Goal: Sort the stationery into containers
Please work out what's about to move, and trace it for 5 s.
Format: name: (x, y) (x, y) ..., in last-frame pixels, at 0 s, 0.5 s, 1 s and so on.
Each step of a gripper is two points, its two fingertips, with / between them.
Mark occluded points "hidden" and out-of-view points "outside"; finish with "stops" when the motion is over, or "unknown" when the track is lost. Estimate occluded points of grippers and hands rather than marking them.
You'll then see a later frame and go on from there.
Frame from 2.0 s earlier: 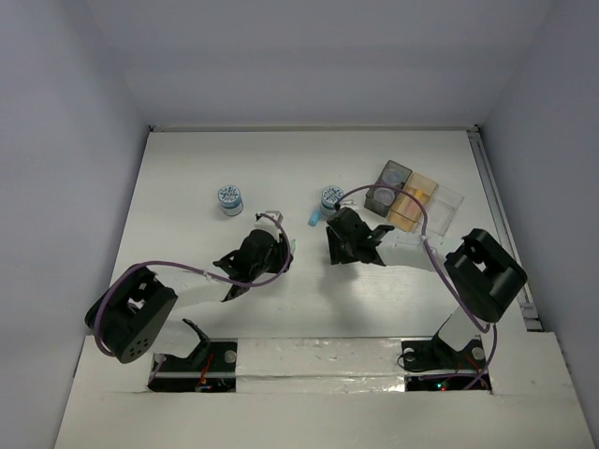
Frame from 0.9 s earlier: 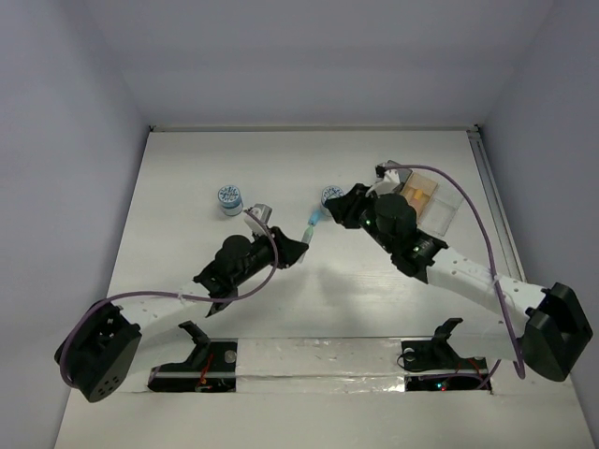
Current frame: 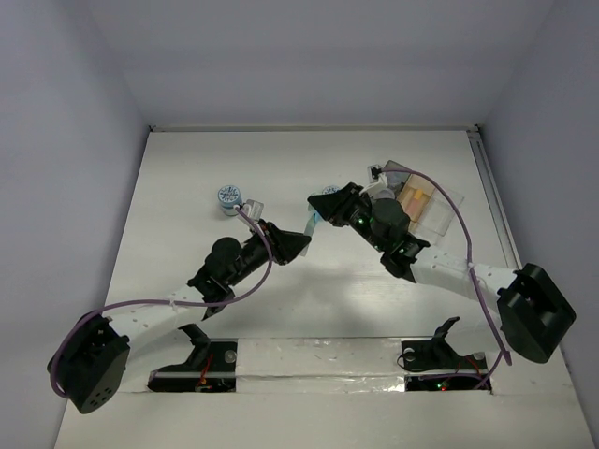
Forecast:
green highlighter body: (308, 235) (307, 234) (306, 232) (305, 231) (306, 229) (307, 227) (309, 226) (306, 233) (300, 287) (295, 334) (295, 334)
green highlighter cap: (313, 202) (311, 202) (310, 203) (310, 204) (310, 204) (310, 204) (313, 204) (313, 212) (308, 253) (308, 276) hidden
robot's left gripper: (305, 235)/(309, 236) (304, 233)/(309, 235) (303, 232)/(307, 233) (302, 228)/(307, 230) (302, 226)/(307, 227) (304, 225)/(309, 227) (307, 222)/(312, 224) (303, 227)/(309, 229) (292, 159)/(293, 160) (289, 192)/(291, 192) (277, 242)/(285, 242)
robot's right gripper: (310, 196)/(314, 197) (309, 197)/(313, 198) (308, 197)/(311, 198) (305, 201)/(308, 201) (303, 202)/(307, 202) (306, 203)/(309, 203) (307, 203)/(311, 202) (306, 212)/(310, 211) (304, 282)/(308, 280) (303, 273)/(307, 271) (304, 279)/(325, 273)

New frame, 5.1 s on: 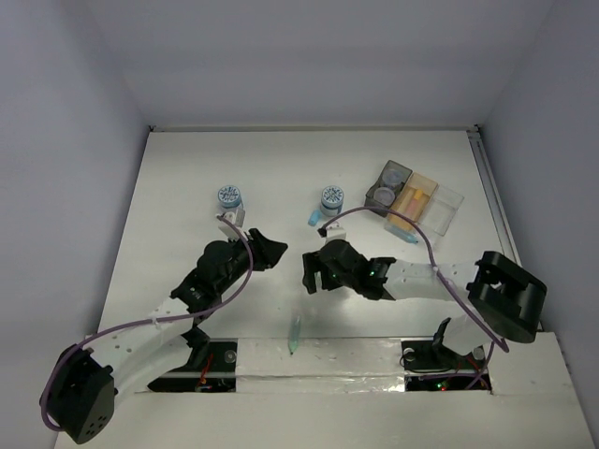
green highlighter body: (295, 334) (295, 334) (295, 334) (299, 332) (305, 328) (308, 308) (308, 307) (306, 304) (304, 288) (302, 268) (300, 256)
robot's left gripper: (277, 244)/(285, 244) (273, 251)/(283, 250) (271, 253)/(281, 252) (270, 262)/(284, 260) (278, 272)/(290, 271) (295, 285)/(303, 284) (299, 288)/(304, 287) (296, 294)/(304, 292) (300, 291)/(303, 290) (295, 259)/(296, 259) (287, 246)/(287, 247)
robot's right gripper: (304, 280)/(329, 272) (294, 324)/(316, 310) (283, 334)/(297, 325) (294, 336)/(308, 326) (305, 332)/(311, 328) (311, 310)/(316, 304) (312, 308)/(316, 302) (308, 303)/(311, 297) (306, 300)/(310, 293) (310, 275)/(331, 255) (301, 270)/(317, 254)

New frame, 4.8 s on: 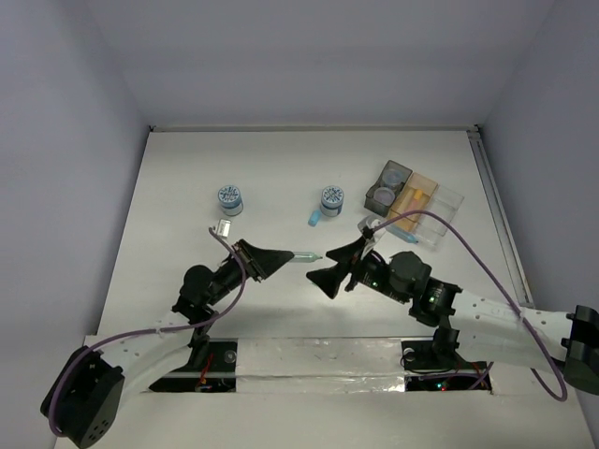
green highlighter body: (301, 257) (299, 255) (298, 253) (298, 245) (298, 238) (304, 263) (309, 286) (304, 286) (300, 285) (294, 272) (281, 255)
robot's left gripper: (291, 252)/(292, 252) (285, 246)/(285, 247) (286, 247)/(286, 248) (288, 250)/(288, 252) (292, 258)/(292, 263) (294, 283)/(293, 291) (299, 293)/(301, 298) (302, 301)/(303, 302) (303, 304)/(304, 305) (301, 295)/(302, 296) (289, 271)/(292, 271)
robot's right gripper: (307, 270)/(325, 252) (297, 272)/(308, 254) (293, 266)/(299, 253) (295, 255)/(297, 251) (301, 239)/(302, 237) (315, 277)/(315, 275) (309, 288)/(309, 286) (298, 284)/(298, 283) (298, 286)/(298, 285) (292, 287)/(296, 279) (308, 260)/(315, 255)

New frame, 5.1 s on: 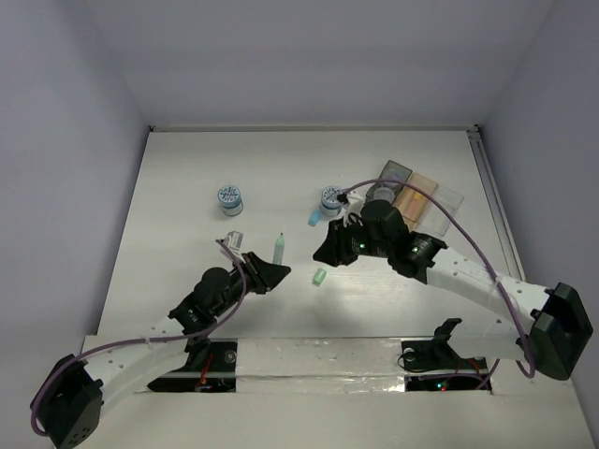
green highlighter body: (278, 253) (273, 242) (272, 240) (273, 241) (281, 246) (283, 242) (282, 239) stops
green highlighter cap: (319, 277) (317, 277) (316, 277) (316, 277) (310, 211) (292, 199) (284, 204) (281, 211) (280, 218) stops
robot's left gripper: (285, 267)/(288, 267) (278, 254)/(282, 254) (281, 253)/(285, 253) (280, 254)/(284, 254) (288, 263)/(291, 263) (290, 254)/(294, 255) (288, 252)/(292, 252) stops
robot's right gripper: (313, 256)/(318, 254) (306, 274)/(324, 271) (304, 276)/(319, 273) (311, 275)/(316, 273) (310, 212)/(317, 211) (287, 197)/(294, 197) (280, 200)/(287, 199) (279, 209)/(285, 208) (276, 217)/(281, 216) (274, 222)/(278, 222) (275, 221)/(279, 221)

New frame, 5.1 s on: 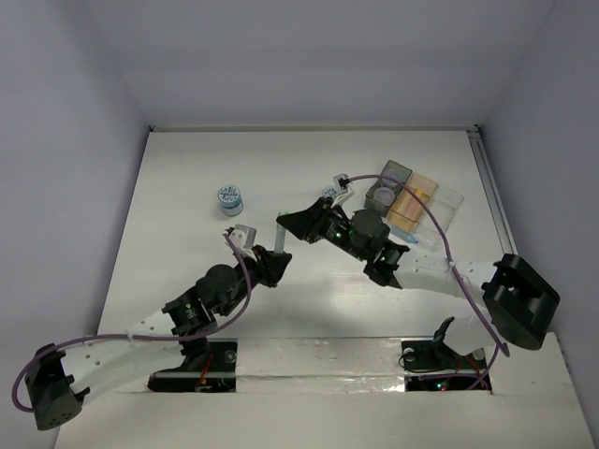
green highlighter body: (280, 238) (290, 239) (294, 224) (350, 197) (401, 196) (405, 199) hidden hidden hidden (405, 200) (405, 200)
green highlighter cap: (282, 220) (293, 221) (295, 204) (310, 180) hidden (411, 190) hidden hidden hidden (411, 190) (411, 190)
blue jar with patterned lid: (331, 200) (331, 200) hidden (331, 200) (331, 200) (331, 200) (331, 200) (331, 200) (332, 199) hidden (441, 204)
robot's left gripper: (285, 250)/(289, 251) (291, 251)/(296, 252) (295, 234)/(309, 239) (284, 249)/(304, 260) (279, 253)/(301, 263) (280, 254)/(301, 264) (273, 250)/(298, 256) (256, 223)/(285, 221) (221, 212)/(251, 198) (212, 204)/(242, 190) (217, 203)/(246, 190)
robot's right gripper: (277, 222)/(280, 221) (288, 225)/(291, 225) (291, 204)/(296, 204) (354, 165)/(359, 168) (420, 175)/(425, 179) (416, 175)/(432, 185) (345, 174)/(371, 176) (323, 202)/(350, 199) (326, 198)/(346, 195) (421, 168)/(443, 177) (438, 192)/(458, 203)

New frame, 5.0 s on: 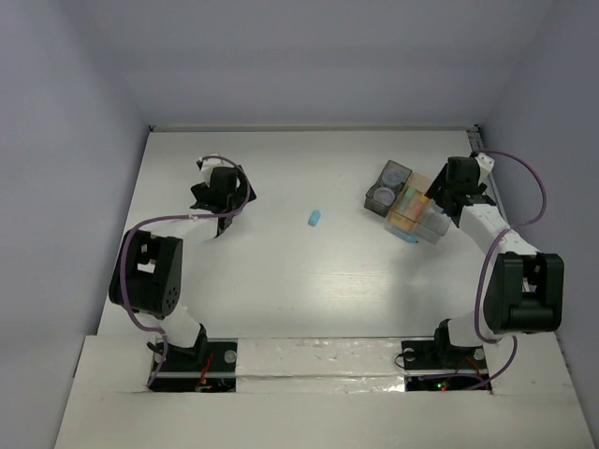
blue jar with patterned lid: (441, 204) (442, 207) (441, 208) (442, 208) (442, 208) (442, 208) (442, 208) hidden (434, 224) stops
blue jar with patterned lid: hidden (233, 200) (233, 200) hidden (383, 183) (437, 204) (447, 208) (446, 206) stops
robot's left gripper: (217, 203)/(246, 190) (218, 200)/(248, 188) (221, 199)/(242, 190) (237, 194)/(257, 188) (365, 170)/(387, 174) (433, 193)/(453, 201) (435, 200)/(454, 208) (432, 202)/(452, 212) (425, 195)/(439, 205) (389, 224)/(401, 240) (402, 217)/(413, 237)
robot's right gripper: (438, 192)/(458, 203) (440, 195)/(461, 209) (435, 175)/(460, 192) (431, 164)/(456, 179) (480, 145)/(481, 145) (466, 158)/(475, 160) (454, 168)/(464, 170) (450, 171)/(462, 173) (448, 171)/(461, 174) (442, 175)/(454, 178) (437, 177)/(448, 180)

